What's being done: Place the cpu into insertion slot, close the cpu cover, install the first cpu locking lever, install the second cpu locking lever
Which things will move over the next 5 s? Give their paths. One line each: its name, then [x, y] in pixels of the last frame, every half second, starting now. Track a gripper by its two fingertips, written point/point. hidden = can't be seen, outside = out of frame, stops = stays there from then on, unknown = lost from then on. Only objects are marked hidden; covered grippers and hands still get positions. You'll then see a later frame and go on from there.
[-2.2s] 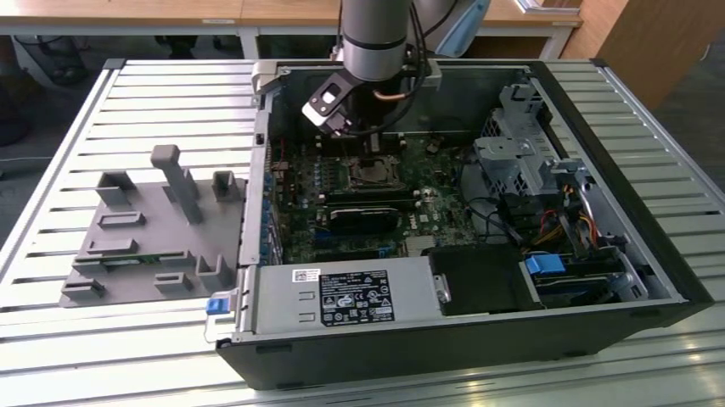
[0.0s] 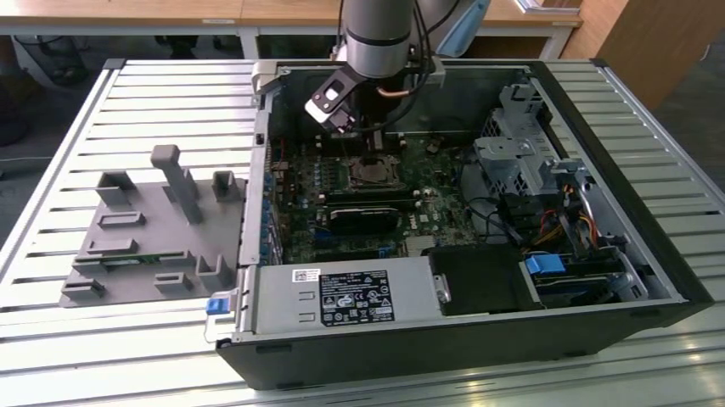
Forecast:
gripper: [369, 170]/[369, 170] [370, 168]/[370, 168] [370, 165]/[370, 164] [370, 162]/[370, 161] [370, 159]/[370, 159] stops

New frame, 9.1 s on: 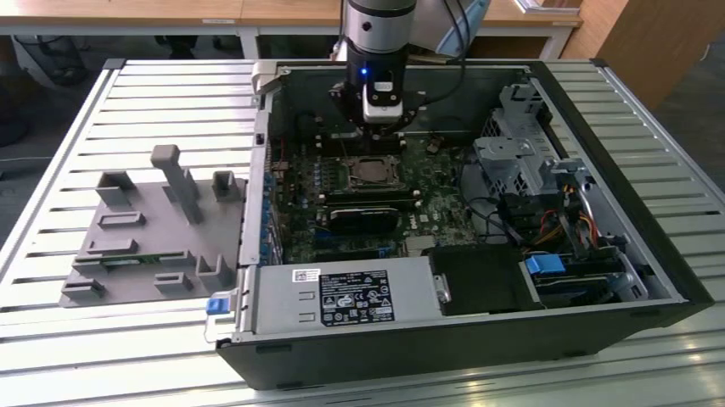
gripper: [368, 154]/[368, 154] [368, 154]/[368, 154] [368, 154]/[368, 154] [368, 154]/[367, 154] [368, 154]/[367, 154] [365, 154]/[365, 154] [360, 154]/[359, 154] [358, 154]/[358, 154] [355, 155]/[354, 155] [348, 155]/[347, 155] [342, 155]/[342, 155]

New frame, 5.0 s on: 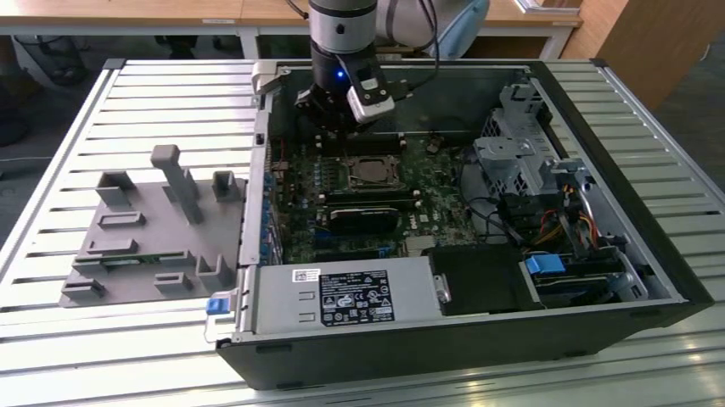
gripper: [342, 155]/[342, 155] [339, 155]/[339, 155] [337, 154]/[336, 154] [334, 153]/[334, 153] [334, 151]/[333, 151] [333, 149]/[333, 149] [333, 148]/[332, 148] stops

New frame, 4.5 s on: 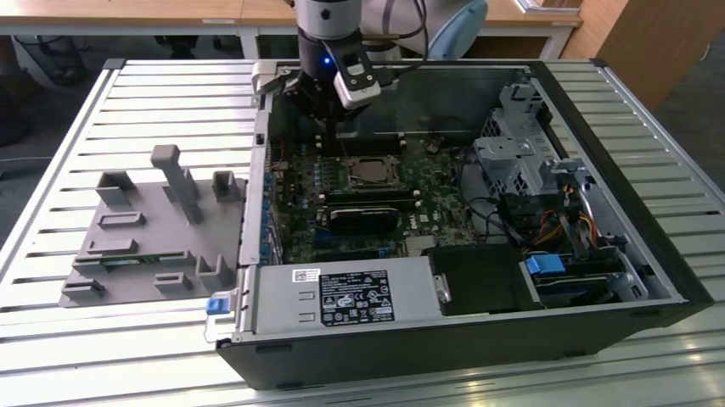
metal cpu locking lever: [344, 145] [345, 144] [346, 143] [346, 143] [352, 144] [362, 147] stops
gripper: [332, 144]/[331, 144] [331, 143]/[331, 143] [331, 141]/[331, 141] [335, 141]/[335, 140] [345, 140]/[344, 140] [356, 140]/[356, 140] [360, 140]/[360, 140] [360, 139]/[360, 139] [360, 142]/[360, 142] [365, 144]/[364, 144] [367, 146]/[367, 146]

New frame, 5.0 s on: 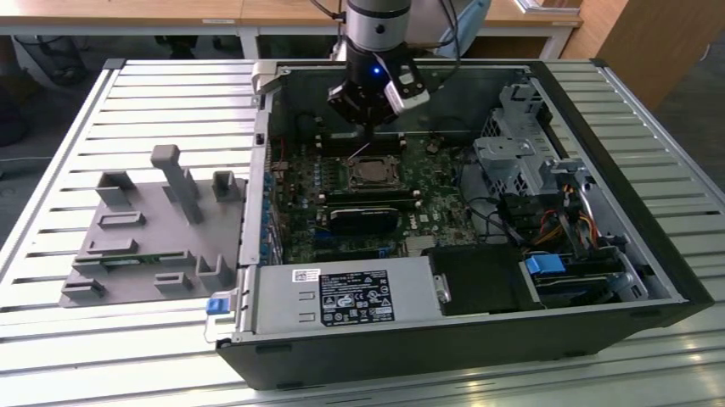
gripper: [367, 146]/[367, 146] [368, 147]/[368, 147] [369, 147]/[368, 147] [370, 147]/[370, 147] [372, 148]/[371, 148] [374, 149]/[373, 149] [376, 149]/[375, 149] [378, 150]/[377, 150] [379, 151]/[379, 151] stops

